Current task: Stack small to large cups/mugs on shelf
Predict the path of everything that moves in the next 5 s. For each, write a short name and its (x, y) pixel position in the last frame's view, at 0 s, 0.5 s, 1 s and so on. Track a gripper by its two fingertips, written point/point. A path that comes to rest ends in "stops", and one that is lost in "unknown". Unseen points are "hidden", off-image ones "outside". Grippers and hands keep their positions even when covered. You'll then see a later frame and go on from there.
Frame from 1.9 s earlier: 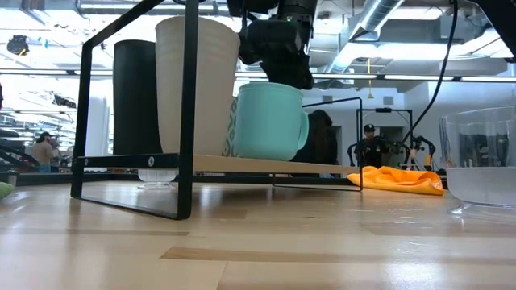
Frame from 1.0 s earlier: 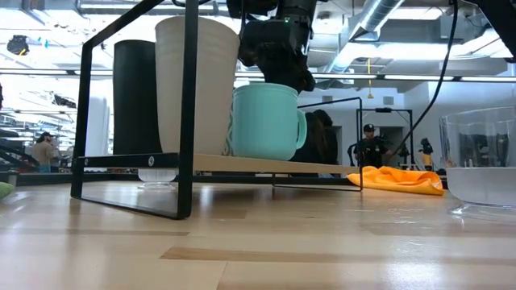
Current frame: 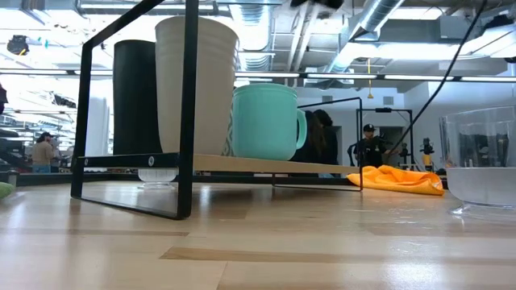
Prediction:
robot's left gripper: outside (149, 83)/(157, 77) (145, 126)/(152, 121) (152, 137)/(159, 134) (152, 142)/(157, 140) (153, 148)/(153, 148) (174, 105)/(174, 105) (206, 50)/(206, 50) (246, 74)/(246, 74) (258, 110)/(258, 110) (253, 126)/(253, 126)
robot's right gripper: outside/(292, 7) outside outside outside outside outside outside outside outside outside outside

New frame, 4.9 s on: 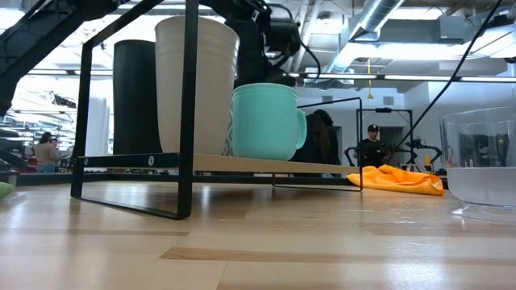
clear glass mug: (489, 163) (489, 163) (489, 163) (489, 163) (489, 163) (489, 163) (489, 163) (490, 163) (478, 154) (393, 112) (345, 106)
robot's left gripper: (255, 121)/(255, 121) (253, 127)/(253, 127) (252, 127)/(254, 127) (252, 127)/(261, 127) (258, 115)/(271, 113) (249, 85)/(262, 82) (233, 10)/outside outside outside outside outside
robot's right gripper: outside outside outside outside outside outside (485, 54)/(478, 75) (499, 132)/(489, 142) (493, 146)/(492, 147) (383, 87)/(383, 88) (339, 104)/(340, 104)

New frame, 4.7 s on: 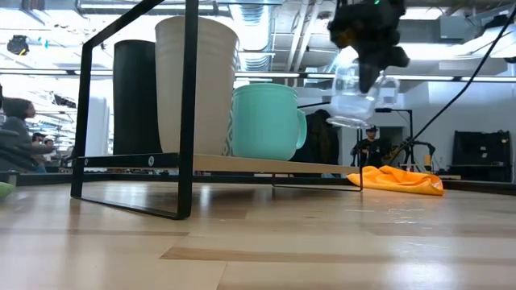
clear glass mug: (359, 95) (336, 113) (314, 131) (312, 132) (310, 133) (309, 135) stops
robot's right gripper: (362, 90)/(363, 91) (328, 113)/(328, 113) (315, 122)/(315, 123) (313, 122)/(315, 123) (309, 122)/(312, 123) (308, 121)/(310, 122) (306, 120)/(311, 123) (296, 84)/(301, 88) outside outside outside

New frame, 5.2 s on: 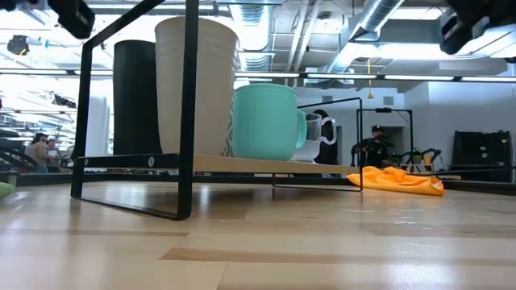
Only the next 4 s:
robot's left gripper: outside outside (113, 21)/outside (125, 53)/(110, 31) stops
robot's right gripper: outside outside/(429, 14) (436, 26)/(424, 40) (435, 45)/(423, 58) stops

